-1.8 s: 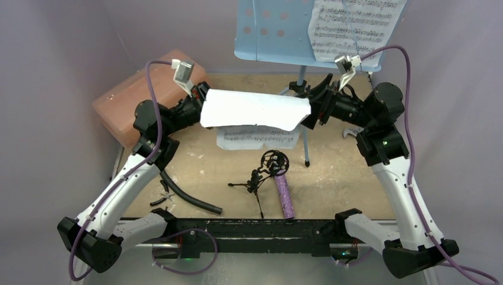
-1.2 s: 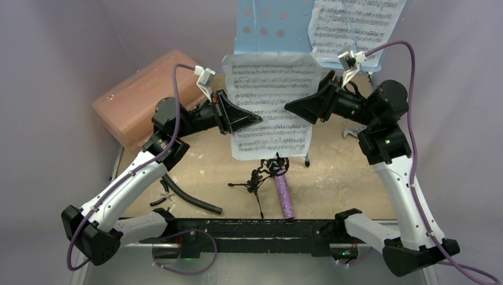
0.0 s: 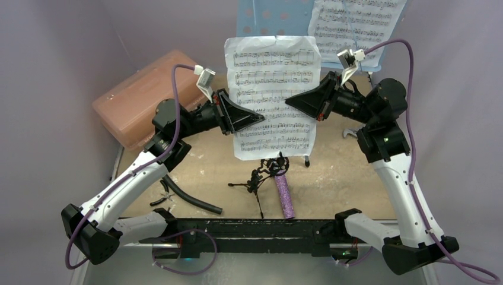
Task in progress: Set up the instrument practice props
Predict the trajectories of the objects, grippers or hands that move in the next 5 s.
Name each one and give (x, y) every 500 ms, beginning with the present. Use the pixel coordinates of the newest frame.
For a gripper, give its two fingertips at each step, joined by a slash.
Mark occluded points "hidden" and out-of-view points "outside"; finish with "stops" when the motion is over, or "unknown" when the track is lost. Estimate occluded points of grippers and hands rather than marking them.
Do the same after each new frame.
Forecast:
sheet music page: (273, 96) (274, 96) (277, 96) (279, 94) (281, 83) (283, 70) (287, 53) (300, 34) (315, 24) (319, 20) (316, 15)
left gripper: (264, 117)/(264, 120) (260, 118)/(253, 114) (251, 120)/(241, 114) (235, 138)/(225, 132) (230, 153)/(215, 135) (231, 143)/(218, 123) (235, 111)/(217, 92) (230, 81)/(201, 65) (236, 53)/(198, 38) (248, 37)/(206, 23) (259, 29)/(217, 15)
right gripper: (285, 102)/(286, 100) (285, 103)/(286, 100) (286, 104)/(287, 102) (288, 101)/(289, 100) (290, 93)/(291, 91) (293, 81)/(293, 80) (296, 64)/(297, 61) (308, 38)/(309, 36) (323, 23)/(324, 21) (328, 16)/(329, 13) (325, 10)/(327, 7)

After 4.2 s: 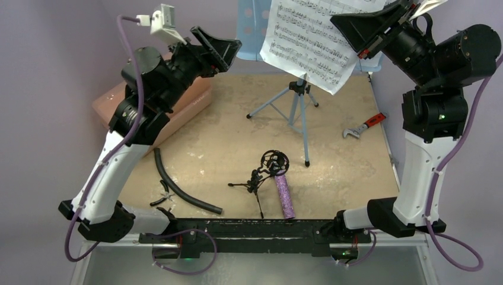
sheet music page: (321, 22) (318, 18) (315, 14) (311, 11) (306, 9) (302, 8) (299, 8) (297, 9) (280, 12) (276, 13) (273, 13)
left gripper: (241, 43)/(199, 28) (252, 34)/(210, 20) (263, 25)/(221, 12) (263, 20)/(221, 8) (262, 20)/(228, 12) (261, 20)/(238, 17) (263, 22)/(257, 21) (263, 25)/(260, 23) stops
right gripper: (330, 19)/(331, 17) (327, 13)/(328, 11) (324, 8)/(326, 5) (321, 4)/(323, 2) (318, 2)/(320, 1) (315, 0)/(316, 0) (311, 0)/(313, 0) (309, 0)/(311, 0) (293, 3)/(295, 1) stops

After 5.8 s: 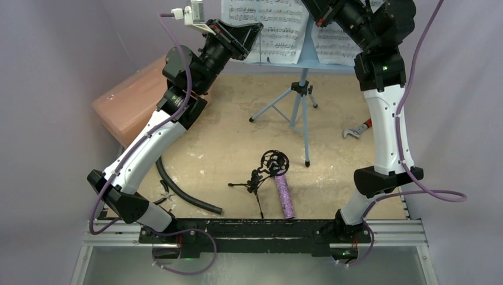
left gripper: (263, 25)/(260, 24) (263, 27)/(259, 25) (253, 30)/(235, 30) (236, 39)/(215, 39) (230, 63)/(205, 65) (232, 122)/(209, 106) (239, 144)/(219, 124) (257, 147)/(232, 123) (259, 156)/(241, 139) (261, 165)/(251, 154) (263, 175)/(260, 170)
right gripper: (294, 0)/(296, 0) (299, 0)/(308, 0) (307, 4)/(332, 0) (310, 40)/(336, 30) (308, 74)/(331, 66) (300, 116)/(332, 97) (293, 143)/(319, 121) (290, 146)/(315, 124) (289, 147)/(313, 123) stops

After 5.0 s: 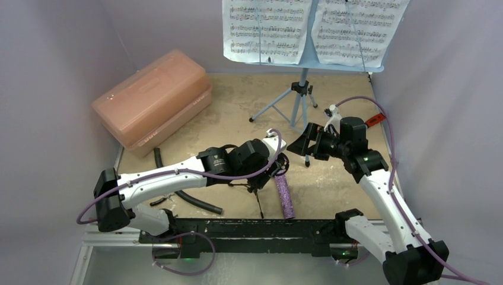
black tripod microphone stand: (263, 175) (257, 172) (247, 166) (238, 162) stops
purple glitter microphone: (283, 188) (283, 188) (283, 188) (283, 188) (283, 188) (283, 188) (283, 188) (283, 188) (283, 188) (283, 185) (283, 174)
left gripper: (263, 175)/(260, 170) (259, 172)/(256, 168) (248, 165)/(246, 162) (240, 161)/(237, 157) (248, 164)/(228, 129) (249, 161)/(222, 120) (248, 134)/(236, 112) (244, 119)/(217, 96) (244, 116)/(215, 93) (244, 116)/(215, 93) (241, 114)/(211, 94)
right gripper: (287, 149)/(310, 123) (287, 149)/(310, 123) (287, 150)/(308, 124) (287, 151)/(305, 124) (288, 152)/(304, 125) (286, 155)/(301, 128) (281, 165)/(290, 137) (276, 178)/(276, 150) (274, 185)/(269, 159) (275, 180)/(269, 155) (276, 168)/(275, 148)

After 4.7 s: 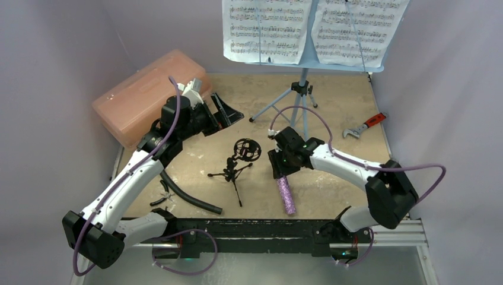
purple glitter microphone: (283, 183) (284, 165) (285, 146) (286, 131) (290, 126) (284, 125) (279, 124) (274, 122) (269, 121) (267, 122) (265, 123)
left gripper: (244, 116)/(215, 93) (238, 113)/(207, 95) (235, 112)/(202, 98) (240, 117)/(209, 101) (238, 117)/(208, 101) (234, 122)/(207, 105) (229, 126)/(205, 108) (226, 130)/(204, 111) stops
right gripper: (275, 177)/(270, 154) (277, 160)/(280, 143) (278, 143)/(289, 132) (280, 129)/(293, 122) (284, 124)/(298, 120) (278, 124)/(293, 119) (273, 124)/(287, 119) (267, 124)/(282, 118) (264, 122)/(279, 117) (262, 123)/(276, 117) (260, 124)/(275, 118)

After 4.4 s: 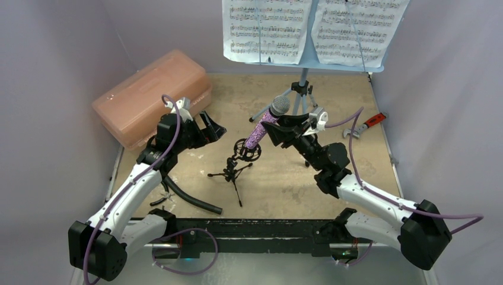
purple glitter microphone: (267, 122) (266, 123) (264, 123) (262, 125) (259, 125) (255, 125) (256, 126) (256, 131) (254, 139) (254, 143) (255, 143)
right gripper: (262, 123)/(277, 117) (260, 124)/(275, 118) (259, 125)/(273, 119) (256, 126)/(271, 120) (252, 126)/(267, 119) (249, 127)/(263, 118) (249, 129)/(264, 120) (250, 133)/(264, 124) (249, 139)/(264, 131) (249, 143)/(265, 134) (250, 138)/(268, 125)

